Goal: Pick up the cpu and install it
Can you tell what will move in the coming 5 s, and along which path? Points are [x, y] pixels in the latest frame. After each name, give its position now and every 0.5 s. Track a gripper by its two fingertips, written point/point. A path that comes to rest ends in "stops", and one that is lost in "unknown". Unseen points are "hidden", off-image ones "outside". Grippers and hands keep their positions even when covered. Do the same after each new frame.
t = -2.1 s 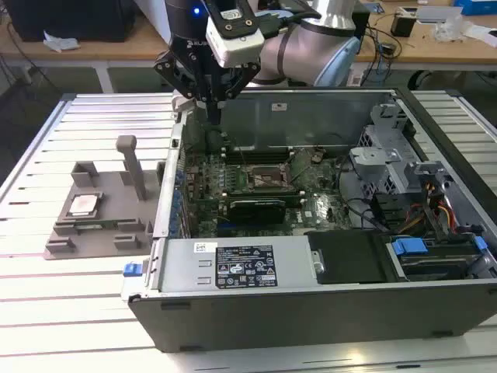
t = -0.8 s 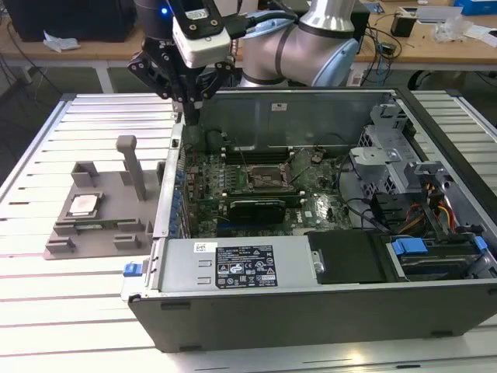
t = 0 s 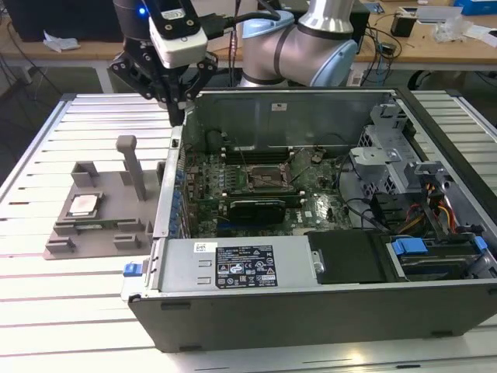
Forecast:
gripper: [179, 122]/[179, 122] [170, 122]/[170, 122] [159, 122]/[158, 122] [144, 122]/[144, 122] [130, 122]/[129, 122] [116, 122]/[116, 122] [104, 123]/[104, 123] [98, 123]/[97, 123] [92, 123]/[91, 123] [86, 123]/[85, 123] [77, 123]/[77, 123]

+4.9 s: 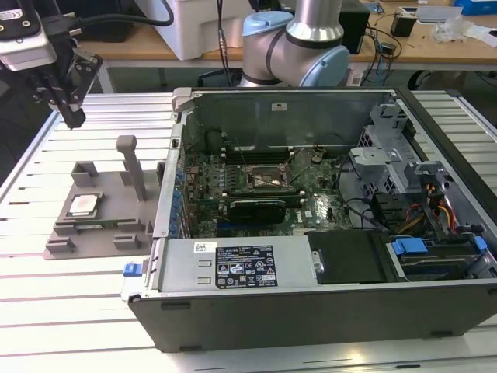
gripper: [79, 123]/[78, 123] [72, 123]/[72, 123] [65, 123]/[65, 123] [56, 124]/[56, 124] [50, 124]/[49, 124] [42, 124]/[42, 124] [33, 124]/[32, 124] [24, 124]/[23, 124] [16, 125]/[16, 125] stops

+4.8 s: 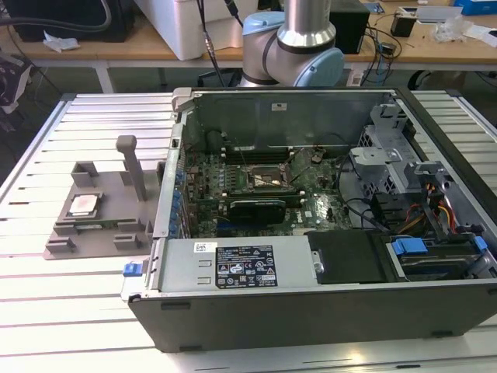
gripper: [15, 125]/[15, 125] [15, 125]/[15, 125] [25, 125]/[5, 125] [32, 123]/outside [33, 123]/outside [36, 124]/outside [38, 126]/outside [39, 128]/outside [40, 130]/[1, 129] [41, 132]/[2, 131] [43, 134]/[4, 133]

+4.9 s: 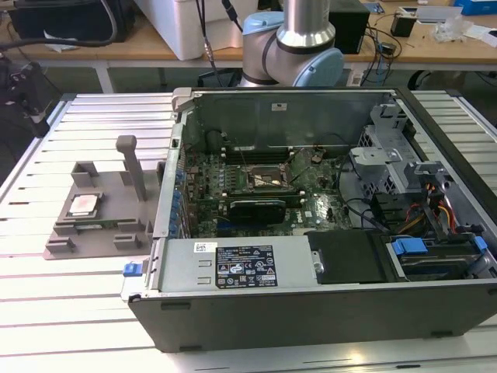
gripper: [42, 134]/[3, 133] [44, 136]/[5, 136] [45, 139]/[7, 138] [47, 142]/[9, 141] [49, 145]/[11, 144] [50, 147]/[13, 147] [51, 149]/[14, 148] [52, 151]/[15, 150] [53, 152]/[16, 152] [54, 155]/[17, 154] [56, 158]/[20, 158]

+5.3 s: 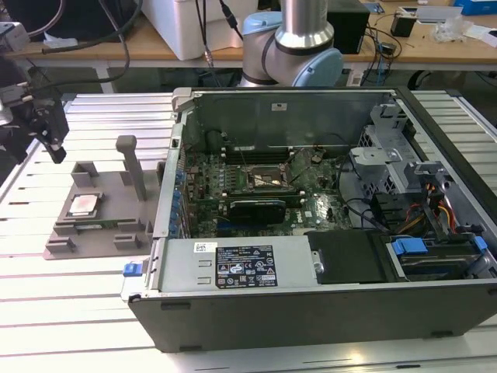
gripper: [59, 159]/[23, 159] [63, 161]/[27, 161] [66, 164]/[31, 165] [70, 168]/[34, 169] [71, 171]/[37, 173] [74, 176]/[40, 178] [76, 180]/[42, 181] [79, 185]/[46, 186] [83, 189]/[51, 191] [90, 195]/[58, 197] [95, 201]/[63, 203]

